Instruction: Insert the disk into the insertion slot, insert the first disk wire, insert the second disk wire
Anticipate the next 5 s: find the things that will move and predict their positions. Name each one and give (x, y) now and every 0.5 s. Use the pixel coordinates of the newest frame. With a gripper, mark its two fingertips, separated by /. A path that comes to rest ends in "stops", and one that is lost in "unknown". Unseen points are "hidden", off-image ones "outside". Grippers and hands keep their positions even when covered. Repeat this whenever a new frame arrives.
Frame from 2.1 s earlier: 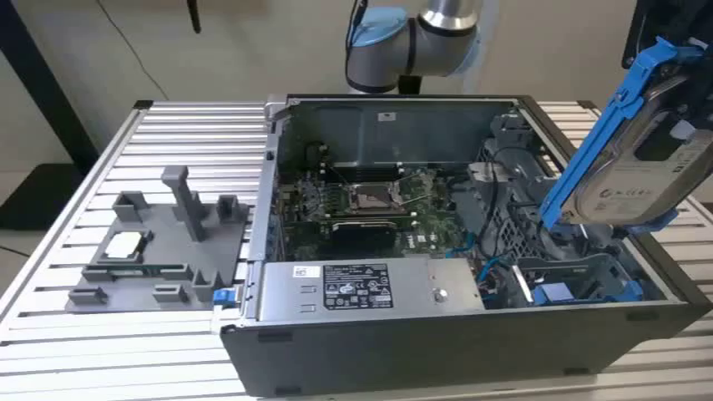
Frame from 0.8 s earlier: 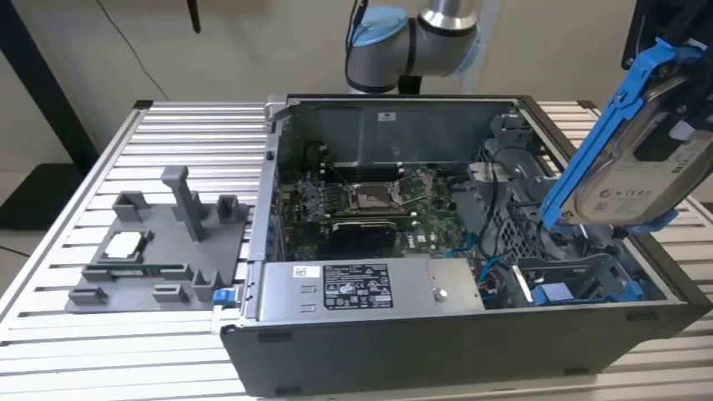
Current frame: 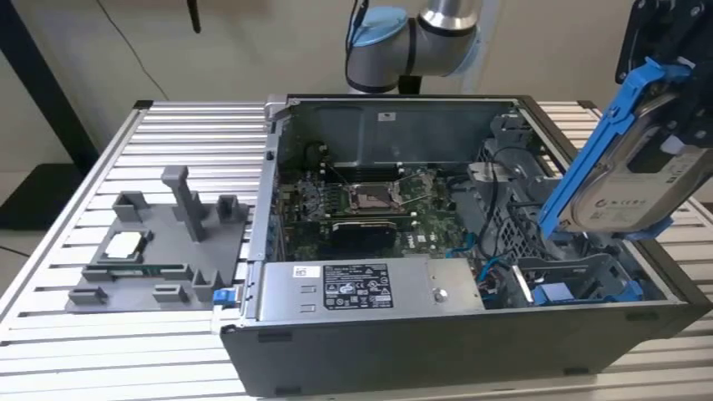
hard disk in blue caddy: (633, 158) (628, 165) (625, 171) (622, 176) (616, 184) (609, 192) (604, 199) (600, 206) (596, 213) (594, 218) (593, 223)
gripper: (621, 150)/(640, 169) (615, 158)/(632, 176) (612, 163)/(629, 181) (610, 169)/(627, 187) (605, 177)/(621, 195) (600, 185)/(615, 203) (595, 192)/(610, 211) (591, 199)/(606, 218) (589, 204)/(603, 223) (589, 209)/(603, 228) (590, 212)/(603, 231)

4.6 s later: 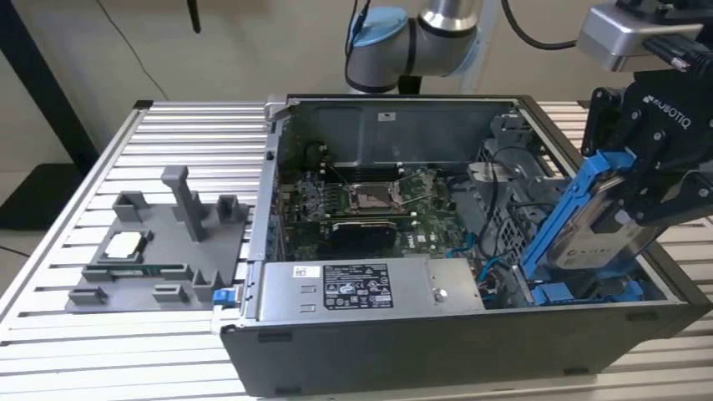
hard disk in blue caddy: (594, 219) (592, 223) (589, 228) (586, 234) (581, 244) (577, 253) (567, 272) (555, 295) stops
gripper: (590, 210)/(603, 228) (589, 213)/(603, 232) (585, 218)/(599, 237) (580, 222)/(593, 240) (575, 223)/(587, 241) (573, 224)/(585, 243) (573, 219)/(589, 244) (572, 210)/(588, 235) (564, 198)/(578, 222) (560, 198)/(572, 222) (555, 192)/(566, 215)

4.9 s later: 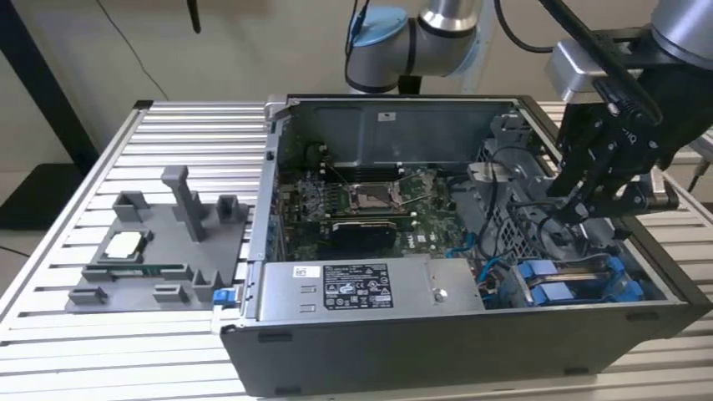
black disk cable: (531, 205) (531, 205) (533, 205) (537, 204) (541, 204) (545, 203) (547, 203) (547, 203) (549, 204) stops
gripper: (556, 193)/(567, 216) (557, 201)/(561, 210) (559, 207)/(562, 215) (565, 217)/(569, 224) (577, 220)/(581, 227) (586, 221)/(591, 229) (586, 227)/(590, 234) (584, 232)/(588, 239) (583, 237)/(587, 245) (585, 243)/(590, 250) (588, 248)/(593, 255)

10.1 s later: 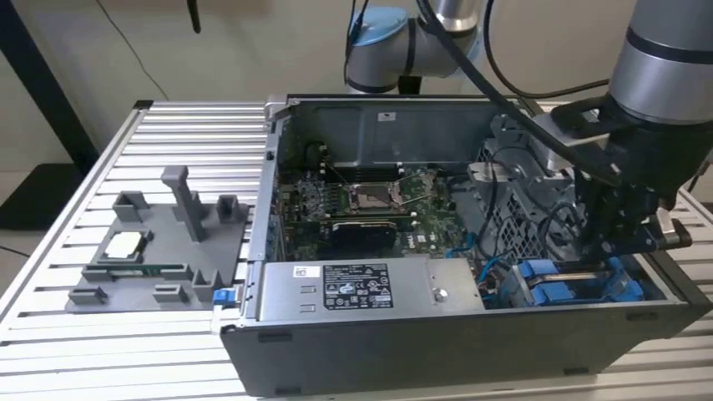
gripper: (592, 243)/(601, 256) (592, 242)/(601, 255) (591, 241)/(600, 254) (591, 236)/(599, 249) (587, 227)/(595, 239) (588, 222)/(596, 235) (585, 222)/(593, 235) (585, 220)/(593, 233) (584, 217)/(591, 230) stops

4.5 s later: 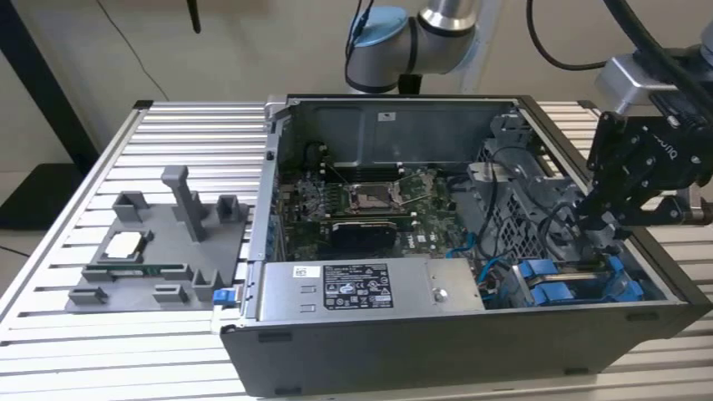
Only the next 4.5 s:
gripper: (585, 215)/(592, 228) (584, 213)/(591, 226) (588, 212)/(595, 225) (598, 213)/(605, 226) (604, 214)/(612, 227) (613, 215)/(621, 229) (621, 217)/(629, 230) (624, 217)/(632, 230) (623, 219)/(631, 233) (619, 220)/(626, 233)

